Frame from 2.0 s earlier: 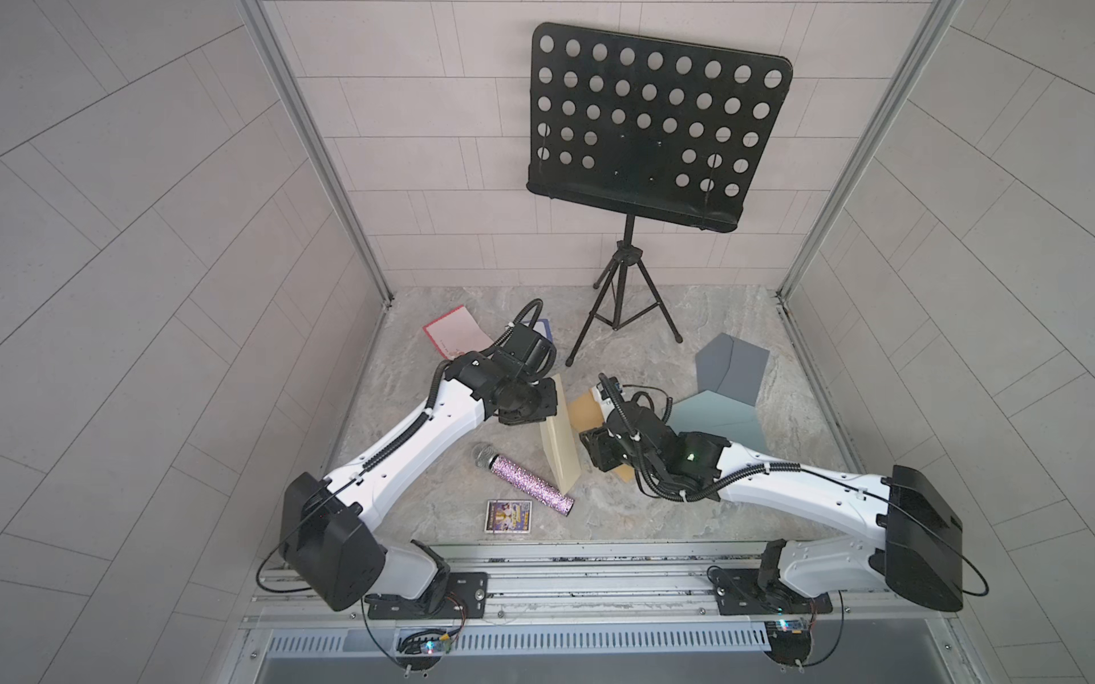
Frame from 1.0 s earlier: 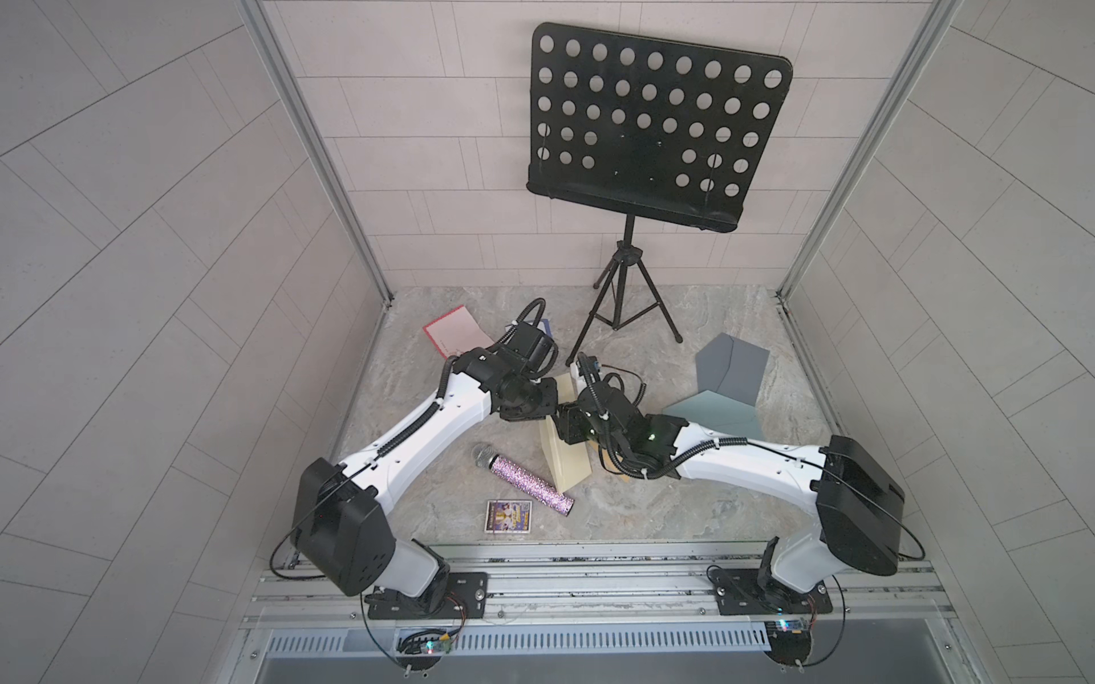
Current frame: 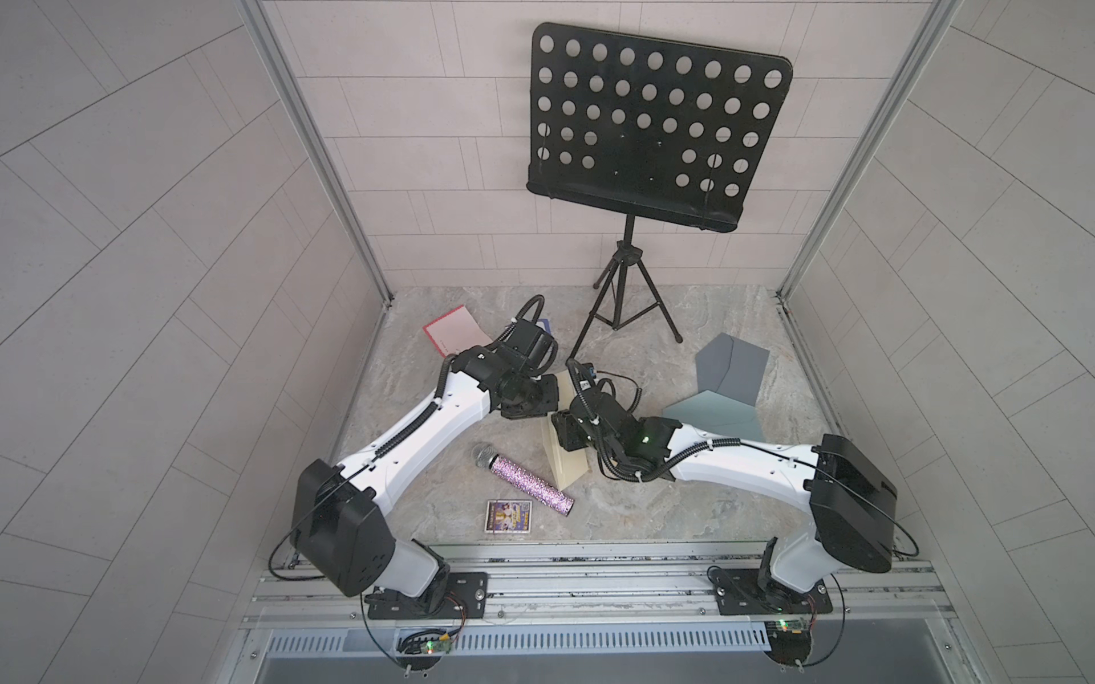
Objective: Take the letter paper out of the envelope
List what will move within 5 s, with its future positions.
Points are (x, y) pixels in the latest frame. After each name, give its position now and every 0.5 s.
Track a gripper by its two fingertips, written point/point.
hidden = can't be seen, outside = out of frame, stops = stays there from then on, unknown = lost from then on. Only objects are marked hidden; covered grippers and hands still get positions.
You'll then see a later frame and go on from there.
cream envelope: (566, 431) (568, 429) (571, 427) (575, 431) (577, 435) (580, 423) (586, 410) (588, 397) (581, 382) (575, 381) (571, 381)
left gripper: (554, 407)/(554, 412) (556, 405)/(556, 410) (558, 404)/(558, 409) (559, 402)/(559, 407) (559, 402)/(559, 407) (559, 371)/(559, 376) (570, 350)/(566, 358) (583, 363)/(576, 375) (577, 368)/(570, 379) stops
right gripper: (551, 416)/(561, 436) (556, 417)/(563, 436) (559, 419)/(565, 436) (565, 429)/(572, 448) (578, 453)/(582, 466) (592, 455)/(595, 463) (601, 446)/(605, 452) (602, 433)/(606, 439) (602, 420)/(605, 426) (598, 413)/(602, 420) (595, 409)/(599, 416)

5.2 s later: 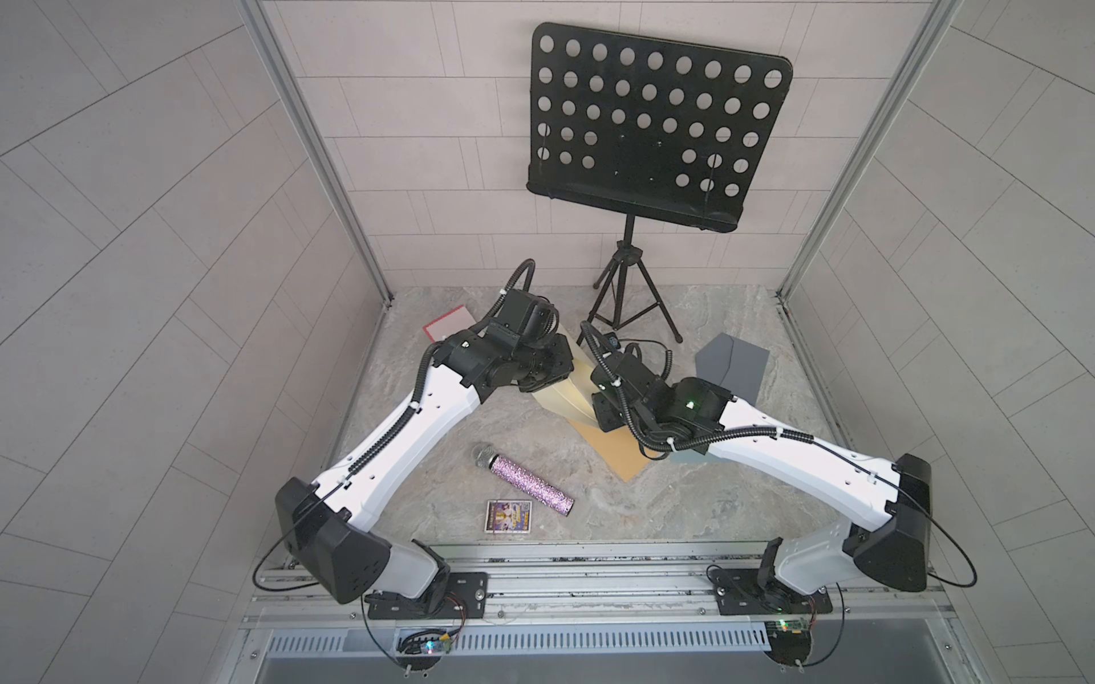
cream envelope: (571, 381) (585, 374) (604, 395) (620, 387) (624, 378) (626, 380) (634, 393) stops
folded letter paper with tan inside: hidden (578, 374) (567, 350) (538, 355) (541, 376) (546, 375) (567, 363) (594, 337) (625, 329) (632, 329) (634, 330)
left gripper: (570, 366)/(568, 371) (570, 357)/(568, 363) (547, 333)/(546, 339) (519, 339)/(517, 345) (522, 361)/(520, 366) (527, 360)/(526, 365) (547, 349)/(545, 353) (570, 323)/(568, 328) (598, 314)/(596, 319) stops
right gripper: (595, 409)/(599, 416) (602, 405)/(606, 412) (620, 418)/(623, 425) (635, 408)/(639, 413) (630, 394)/(635, 399) (628, 389)/(634, 396) (632, 377)/(638, 394) (656, 343)/(674, 372) (662, 318)/(679, 351) (674, 318)/(685, 347) (673, 321)/(681, 346)

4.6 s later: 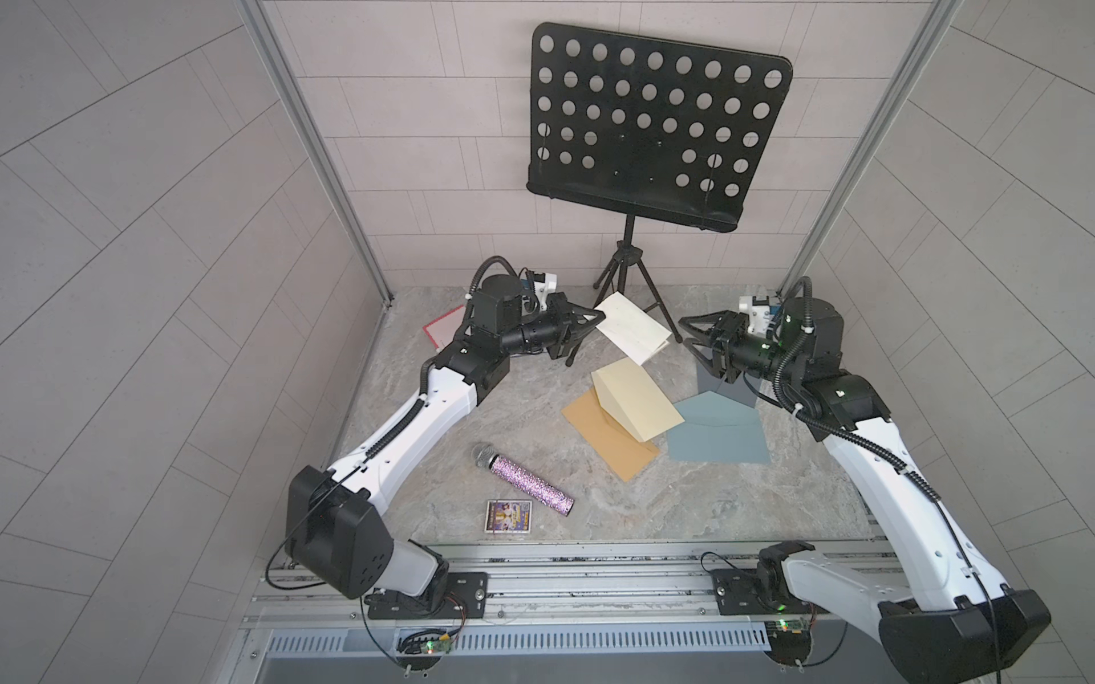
folded letter paper with tan inside: (631, 328) (635, 330) (638, 332) (638, 315) (654, 317) (657, 358) (648, 352) (636, 345) (614, 343) (592, 342) (560, 353)
left gripper: (604, 313)/(602, 318) (607, 315)/(606, 320) (613, 316)/(611, 321) (616, 301)/(614, 306) (612, 290)/(601, 329) (599, 291)/(582, 339) (619, 325)/(599, 369) (614, 339)/(602, 370) (593, 335)/(585, 356) (572, 330)/(568, 343) (544, 341)/(542, 346)
right gripper: (679, 320)/(690, 347) (671, 321)/(678, 345) (662, 321)/(672, 349) (648, 316)/(652, 323) (658, 326)/(660, 331) (662, 375)/(666, 380) (646, 374)/(649, 380) (635, 367)/(640, 374) (636, 362)/(648, 380) (637, 358)/(657, 387) (641, 358)/(668, 397)

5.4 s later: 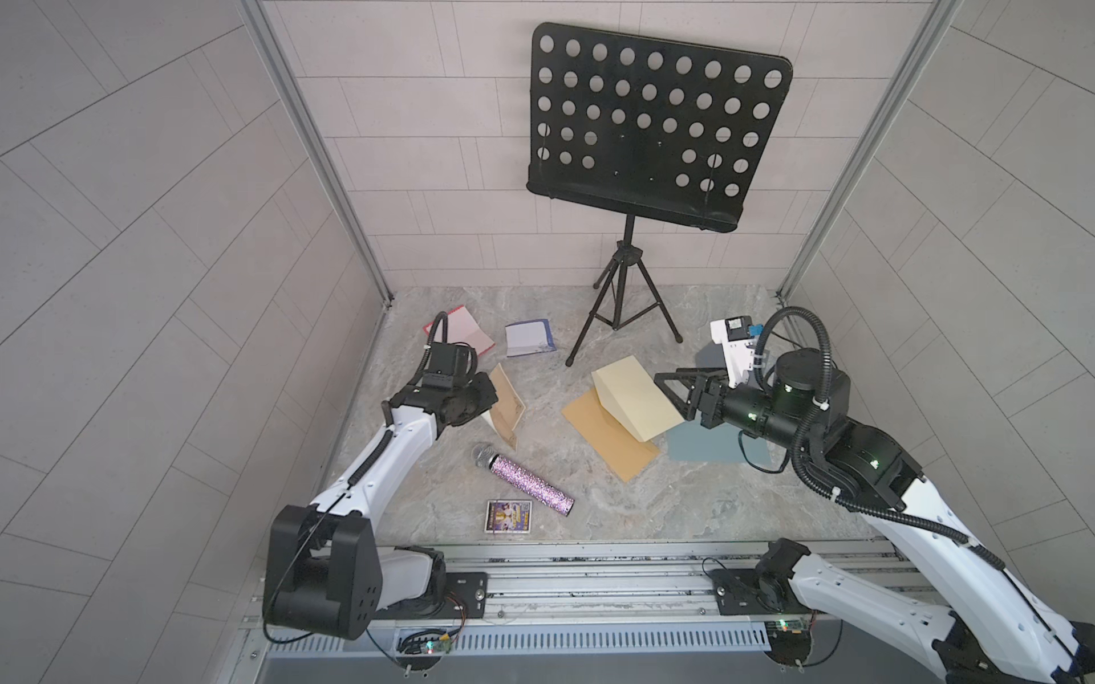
folded letter paper with tan inside: (500, 404) (457, 410) (452, 429) (439, 413) (437, 419) (438, 425) (440, 422) (463, 405) (512, 383) (561, 361) (561, 379)
left gripper: (495, 398)/(491, 404) (448, 405)/(445, 410) (445, 410)/(441, 416) (429, 402)/(426, 408) (425, 413)/(422, 418) (428, 422)/(425, 427) (426, 415)/(423, 421) (441, 389)/(439, 395) (490, 365)/(488, 370) (539, 340)/(537, 345) (505, 347)/(492, 370)
right gripper: (654, 376)/(686, 417) (650, 386)/(681, 424) (643, 385)/(676, 422) (643, 387)/(675, 425) (642, 386)/(674, 425) (640, 386)/(671, 424) (627, 392)/(657, 426) (602, 392)/(628, 418) (585, 371)/(602, 388) (568, 351)/(577, 359) (568, 366)/(573, 372)

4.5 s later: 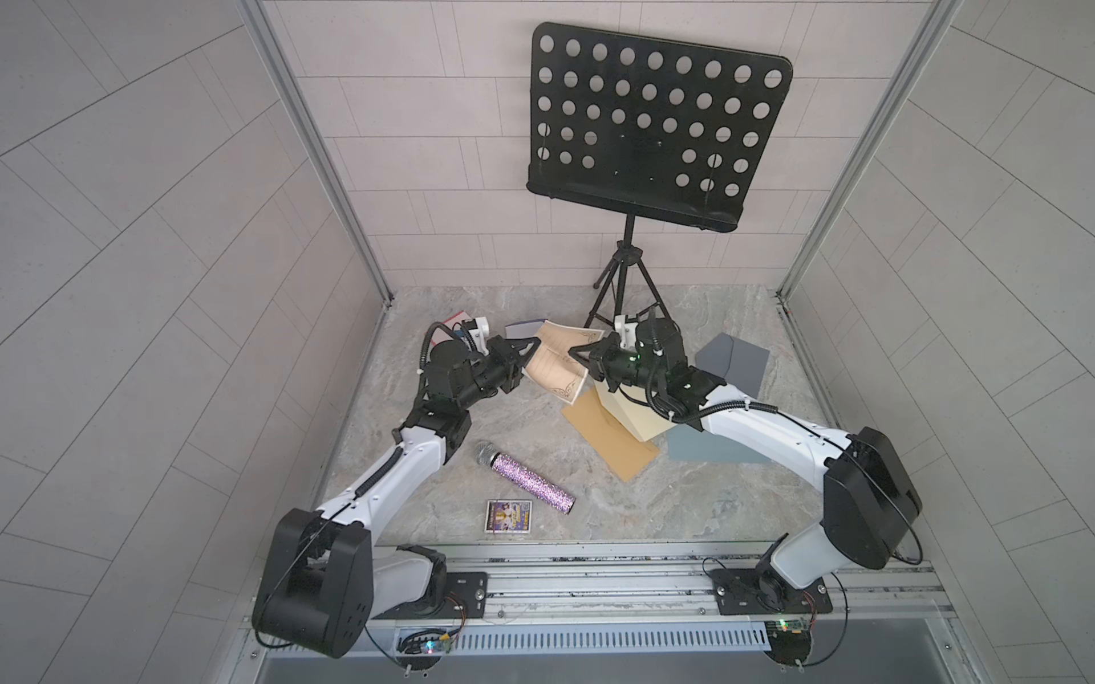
folded letter paper with tan inside: (561, 361) (561, 379) (545, 396) (516, 404) stops
left gripper: (539, 340)/(537, 345) (505, 347)/(492, 370) (479, 374)/(459, 409) (474, 412)/(451, 446) (481, 417)/(458, 451) (502, 423)/(480, 459) (513, 427)/(490, 462) (520, 430)/(497, 465) stops
right gripper: (568, 351)/(577, 359) (568, 366)/(573, 372) (550, 382)/(554, 387) (526, 388)/(530, 394) (542, 382)/(546, 393) (592, 400)/(600, 423) (598, 408)/(608, 431) (593, 413)/(605, 434) (593, 422)/(605, 441) (592, 427)/(603, 445) (592, 431)/(601, 445)

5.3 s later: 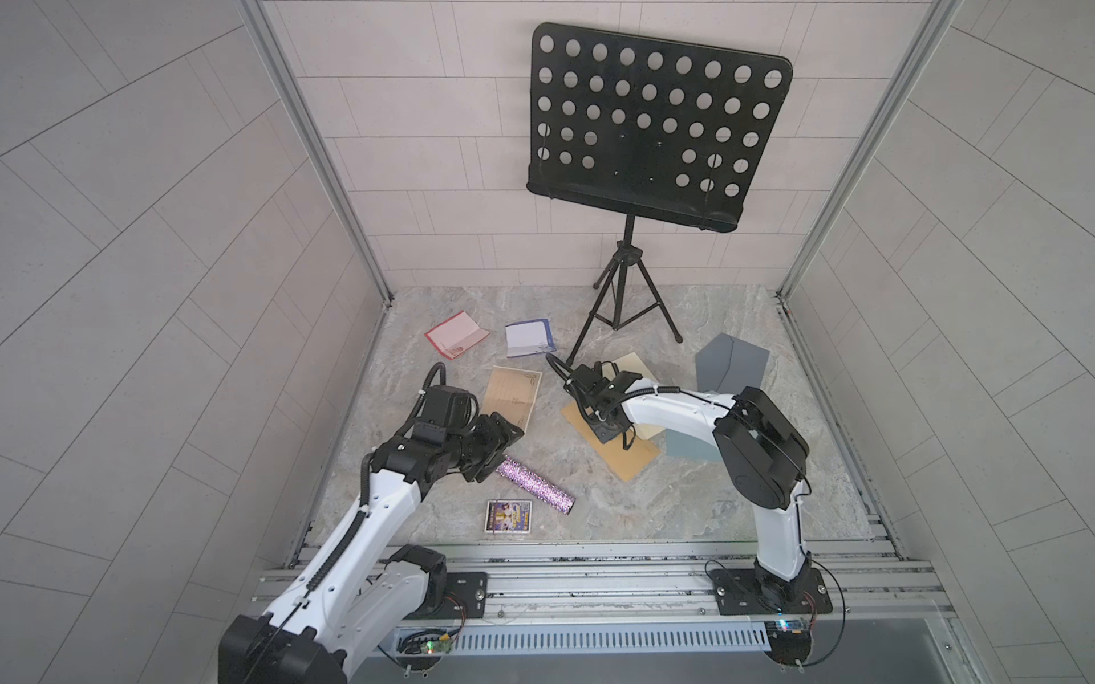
orange envelope: (611, 434) (613, 433) (613, 413) (613, 393) (609, 366) (607, 354) (606, 333) (613, 329) (618, 332) stops
left gripper: (522, 431)/(498, 465) (522, 431)/(498, 465) (540, 410)/(516, 443) (558, 390)/(534, 421) (585, 361)/(564, 389) (597, 351)/(589, 362) (595, 332)/(593, 337) (601, 327)/(600, 333) (599, 331)/(594, 341) (592, 334)/(584, 351) (587, 337)/(575, 359)
right gripper: (595, 433)/(602, 443) (599, 436)/(604, 443) (617, 405)/(620, 411) (635, 374)/(637, 380) (644, 351)/(645, 356) (642, 339)/(644, 345) (642, 346)/(648, 365) (628, 349)/(631, 360) (626, 348)/(628, 355) (631, 348)/(633, 353) (635, 347)/(637, 352)

